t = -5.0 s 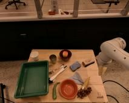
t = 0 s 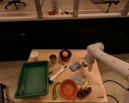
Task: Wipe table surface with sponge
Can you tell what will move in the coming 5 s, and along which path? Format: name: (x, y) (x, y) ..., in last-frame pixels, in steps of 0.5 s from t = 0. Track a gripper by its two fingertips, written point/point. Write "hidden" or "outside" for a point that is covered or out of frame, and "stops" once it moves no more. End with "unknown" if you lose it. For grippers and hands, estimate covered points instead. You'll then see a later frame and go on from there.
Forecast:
robot's right gripper: (89, 70)/(83, 59) (89, 70)/(83, 60) (89, 70)/(83, 60) (87, 70)/(79, 60) (84, 69)/(76, 60) (82, 70)/(73, 61) (81, 71)/(73, 62) (79, 69)/(75, 65) (77, 67)/(77, 66) (78, 65)/(77, 65) (76, 64)/(76, 64)

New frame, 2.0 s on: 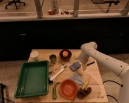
robot's right gripper: (84, 69)/(76, 60) (82, 70)/(73, 61) (81, 71)/(73, 62) (79, 69)/(75, 65) (77, 67)/(77, 66) (78, 65)/(77, 65) (76, 64)/(76, 64) (74, 67)/(73, 67) (74, 68)/(74, 67) (79, 65)/(78, 65) (74, 64)/(74, 64)

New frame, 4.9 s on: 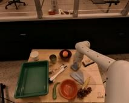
blue sponge: (76, 66) (72, 67) (76, 71) (78, 68) (76, 66) (75, 67) (77, 69) (76, 67) (75, 68) (74, 69) (76, 68)
light blue cloth: (78, 77) (78, 77) (78, 77) (80, 77) (80, 77) (80, 77) (80, 77) (80, 77) (80, 77) (81, 77) (82, 76)
robot's right gripper: (75, 64)/(75, 64) (72, 65)/(71, 65) (76, 68)/(75, 68) (79, 66)/(79, 66) (75, 64)/(75, 63) (73, 65)/(72, 65) (76, 68)/(76, 67) (77, 65)/(76, 65) (73, 65)/(72, 65) (74, 68)/(73, 68) (78, 67)/(78, 67)

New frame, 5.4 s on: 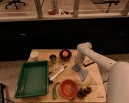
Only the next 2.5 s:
blue sponge: (77, 67) (74, 68) (75, 71) (77, 69) (78, 68) (78, 68)
light blue cloth: (83, 75) (80, 75) (81, 76) (83, 74) (84, 73) (84, 73)
robot's right gripper: (77, 65)/(76, 65) (73, 66)/(73, 65) (75, 69)/(74, 68) (78, 67)/(77, 66) stops

